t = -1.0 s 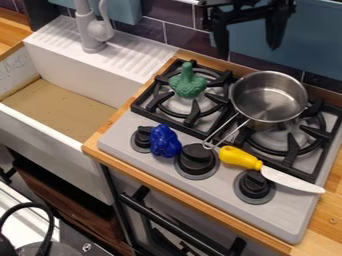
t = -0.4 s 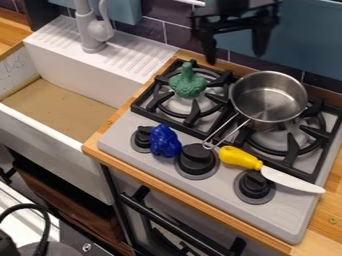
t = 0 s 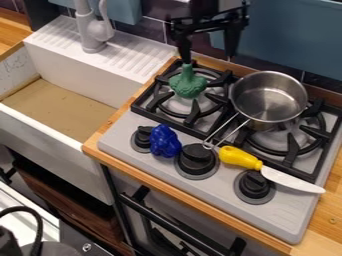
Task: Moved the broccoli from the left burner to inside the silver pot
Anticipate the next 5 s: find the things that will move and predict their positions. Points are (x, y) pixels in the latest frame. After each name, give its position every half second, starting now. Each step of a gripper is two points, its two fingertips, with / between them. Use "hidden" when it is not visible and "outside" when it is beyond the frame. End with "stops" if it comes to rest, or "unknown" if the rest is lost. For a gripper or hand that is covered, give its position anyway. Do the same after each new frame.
green toy broccoli: (188, 83) (188, 83) (188, 83) (188, 83) (188, 83) (189, 82) (191, 80) (199, 71) (229, 65) (253, 78) (277, 91)
black robot gripper: (186, 63)/(230, 57) (170, 61)/(212, 52) (168, 69)/(207, 62) (170, 75)/(208, 68) (172, 80)/(209, 75) (178, 81)/(207, 76) (184, 77)/(203, 73) (192, 69)/(208, 65) (222, 60)/(239, 56) (246, 74)/(264, 69) (271, 87)/(289, 82)

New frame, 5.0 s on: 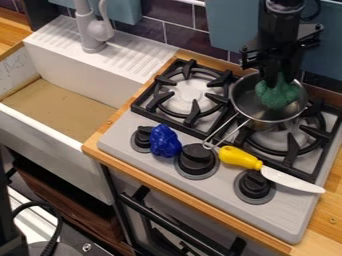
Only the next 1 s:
green toy broccoli: (277, 91) (278, 102) (276, 105)
black robot gripper: (271, 87)/(289, 82) (261, 85)/(293, 78) (243, 69)/(285, 59)

